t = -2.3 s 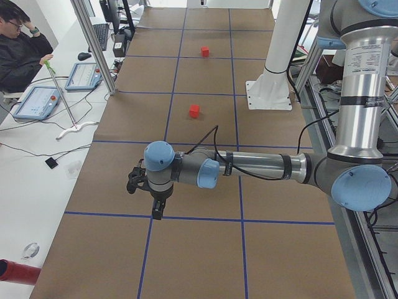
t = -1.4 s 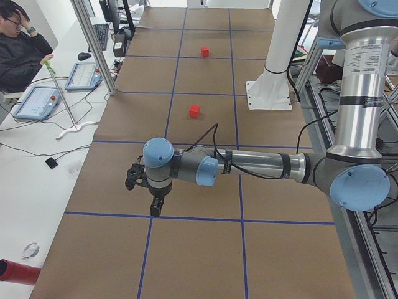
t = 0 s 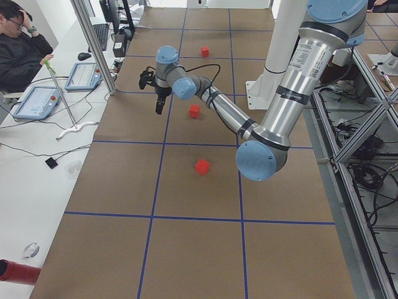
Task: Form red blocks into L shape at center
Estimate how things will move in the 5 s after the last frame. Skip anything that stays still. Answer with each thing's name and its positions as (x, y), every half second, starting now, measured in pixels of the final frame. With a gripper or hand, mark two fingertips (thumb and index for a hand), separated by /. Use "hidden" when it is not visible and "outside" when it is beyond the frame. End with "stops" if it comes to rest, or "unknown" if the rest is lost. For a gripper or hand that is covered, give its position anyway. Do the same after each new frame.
red block: (194, 111) (194, 111) (194, 111) (194, 111) (194, 110) (194, 109) (190, 105) (176, 89) (178, 88) (179, 89) (180, 91)
robot's left gripper: (163, 110)/(168, 97) (182, 102)/(186, 91) (187, 108)/(191, 98) (188, 113)/(192, 103) (192, 115)/(196, 105) (192, 112)/(195, 106) (186, 99)/(187, 93) (175, 92)/(176, 86) (176, 91)/(178, 85) (179, 93)/(180, 88) (181, 94)/(182, 88)

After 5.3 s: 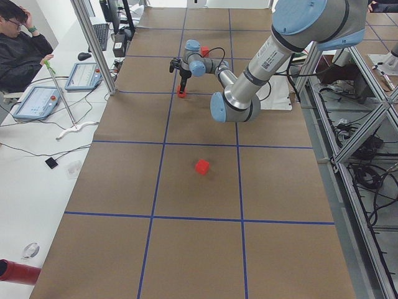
robot's left gripper: (181, 93)/(182, 85) (174, 88)/(175, 79) (168, 96)/(170, 84) (166, 103)/(168, 91) (166, 104)/(168, 92) (166, 104)/(168, 92) stops
robot's right gripper: (196, 2)/outside (195, 3)/outside (193, 19)/(191, 13) (196, 40)/(194, 34) (203, 48)/(200, 42) (208, 51)/(205, 45) (210, 53)/(207, 47) (210, 54)/(208, 49) (210, 54)/(207, 49) (208, 54)/(206, 49) (205, 53)/(203, 49)

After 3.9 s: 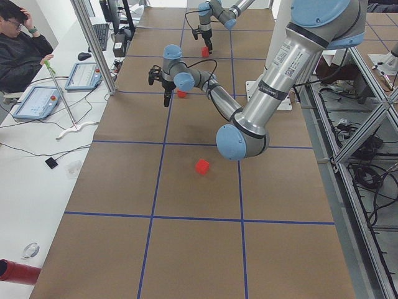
red block: (205, 52) (203, 49) (201, 47) (200, 50) (198, 64) (196, 78) (193, 85) (191, 87) (189, 89) stops
robot's left gripper: (166, 107)/(168, 95) (166, 107)/(168, 95) (166, 107)/(168, 95) (165, 110)/(167, 98) (160, 130)/(165, 118) (161, 138)/(165, 125) stops
robot's right gripper: (210, 54)/(207, 49) (208, 54)/(206, 49) (206, 54)/(204, 49) (200, 48)/(199, 45) (197, 59)/(196, 56) (199, 82)/(198, 77) (195, 91)/(195, 86) (194, 92)/(194, 87) (191, 93)/(191, 88) stops

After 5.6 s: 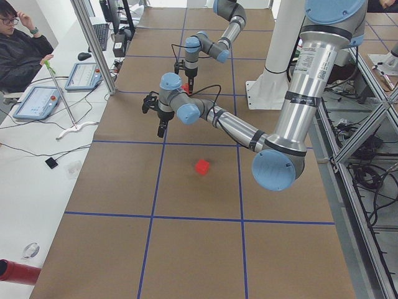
human hand on the left: (19, 21)/(16, 14) (19, 21)/(15, 14) (19, 21)/(15, 14) (18, 21)/(14, 15) (16, 23)/(9, 19) (14, 24)/(6, 21) (15, 24)/(7, 20) stops
robot's left gripper: (161, 137)/(165, 123) (161, 136)/(165, 122) (161, 136)/(165, 122) (161, 136)/(165, 122) (171, 149)/(174, 134) (183, 165)/(187, 150) (191, 163)/(197, 149) (194, 167)/(202, 154) (195, 170)/(203, 158) stops
robot's right gripper: (190, 93)/(190, 88) (188, 93)/(188, 88) (188, 93)/(188, 86) (186, 92)/(186, 83) (181, 79)/(182, 71) (183, 65)/(184, 57) stops

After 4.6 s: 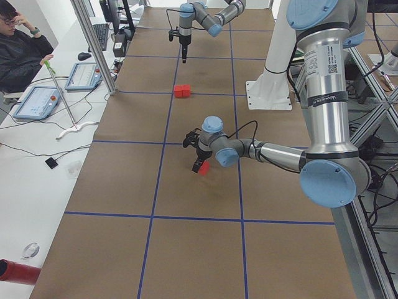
red block: (202, 166) (199, 162) (196, 157) (193, 152) (185, 133) (179, 115) (179, 102) (174, 100) (172, 98) stops
robot's left gripper: (196, 171)/(204, 159) (196, 172)/(204, 160) (199, 166)/(203, 159) (188, 154)/(189, 146) (178, 131)/(173, 125) (183, 120)/(175, 117) (183, 106)/(176, 104) (180, 102)/(171, 102) (176, 100)/(167, 100) (177, 99)/(169, 98) (181, 98)/(173, 98)
robot's right gripper: (184, 63)/(184, 55) (184, 63)/(184, 55) (183, 62)/(184, 55) (181, 58)/(182, 51) (180, 52)/(180, 45) (183, 47)/(181, 40) stops

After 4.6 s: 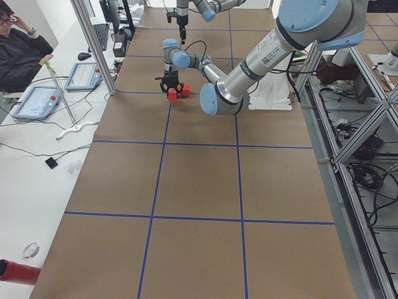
robot's left gripper: (177, 99)/(170, 98) (182, 98)/(174, 98) (182, 98)/(175, 98) (183, 99)/(175, 98) stops

